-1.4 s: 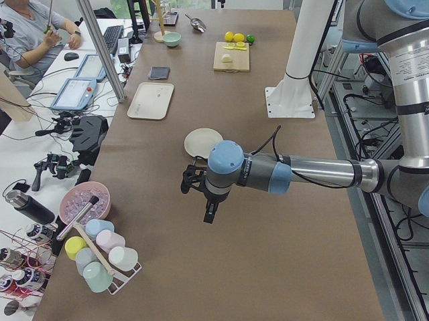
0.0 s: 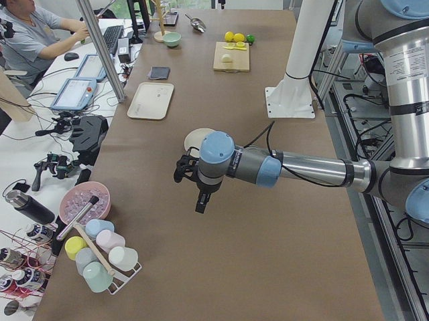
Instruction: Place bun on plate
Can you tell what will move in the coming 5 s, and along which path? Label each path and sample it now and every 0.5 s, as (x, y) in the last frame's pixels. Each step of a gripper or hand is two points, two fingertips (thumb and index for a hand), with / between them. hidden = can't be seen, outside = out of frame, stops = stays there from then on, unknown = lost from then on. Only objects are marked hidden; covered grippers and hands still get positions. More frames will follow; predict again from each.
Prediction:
round cream plate: (204, 143) (204, 143) (204, 143) (204, 143) (204, 143) (204, 143) (204, 143) (204, 143) (204, 138) (203, 124) (208, 113)
left gripper: (199, 213)/(200, 210) (198, 205)/(199, 203) (197, 198)/(198, 195) (197, 189)/(198, 186) (200, 174)/(201, 170) (202, 165)/(202, 160) (202, 165)/(202, 160) (201, 165)/(202, 160) (200, 158)/(201, 153) (202, 141)/(202, 138) (209, 128)/(209, 125)
right gripper: (223, 8)/(223, 7) (223, 9)/(223, 7) (223, 9)/(223, 8) (223, 10)/(223, 8) (223, 10)/(223, 9) (223, 11)/(223, 9) (224, 11)/(224, 9) (224, 11)/(224, 9) (222, 11)/(222, 10) (218, 12)/(218, 11) (219, 25)/(219, 23)

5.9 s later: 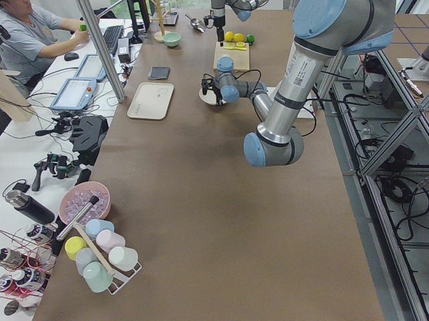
left gripper: (219, 106)/(219, 103) (218, 107)/(218, 105) (218, 110)/(218, 106) (218, 113)/(218, 108) (216, 115)/(217, 111) (214, 118)/(216, 114) (212, 126)/(213, 123) (209, 134)/(210, 131) (206, 142)/(207, 139) (204, 150)/(205, 147) (202, 158)/(203, 155)
right gripper: (221, 46)/(221, 43) (222, 51)/(222, 49) (225, 57)/(225, 54) (225, 60)/(225, 56) (222, 61)/(222, 58) (219, 63)/(219, 60) (218, 75)/(218, 72) (216, 87)/(216, 83) (213, 89)/(213, 85) (208, 72)/(208, 69) (204, 56)/(204, 53)

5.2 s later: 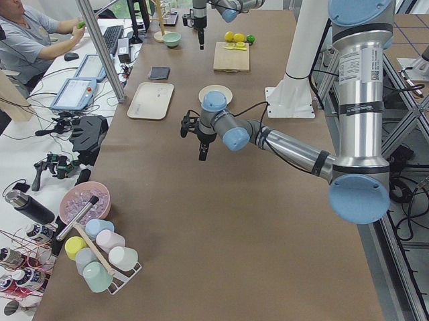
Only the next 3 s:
left gripper: (202, 160)/(202, 158) (199, 210)/(200, 207) (198, 242)/(199, 239) (199, 242)/(200, 240) stops
right gripper: (202, 49)/(202, 47) outside outside outside (219, 9)/(219, 7) stops
hand on the right: (80, 22)/(84, 21) (49, 13)/(48, 9) (35, 10)/(33, 6) (52, 18)/(52, 16) (68, 26)/(71, 27) (75, 28)/(79, 29) (76, 26)/(80, 27)

